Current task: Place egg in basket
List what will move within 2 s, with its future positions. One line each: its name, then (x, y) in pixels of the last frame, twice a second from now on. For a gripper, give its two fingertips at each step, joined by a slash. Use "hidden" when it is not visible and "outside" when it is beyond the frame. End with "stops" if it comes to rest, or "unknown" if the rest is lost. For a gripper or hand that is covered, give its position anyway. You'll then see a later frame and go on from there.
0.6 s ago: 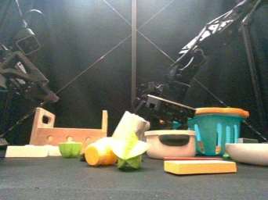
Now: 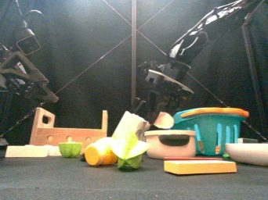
light brown egg: (164, 121) (173, 109) (178, 103) hidden hidden
right gripper: (152, 123)/(164, 122) (163, 111)/(176, 110) (172, 114)/(186, 114) (177, 135)/(191, 135) (179, 143)/(192, 143)

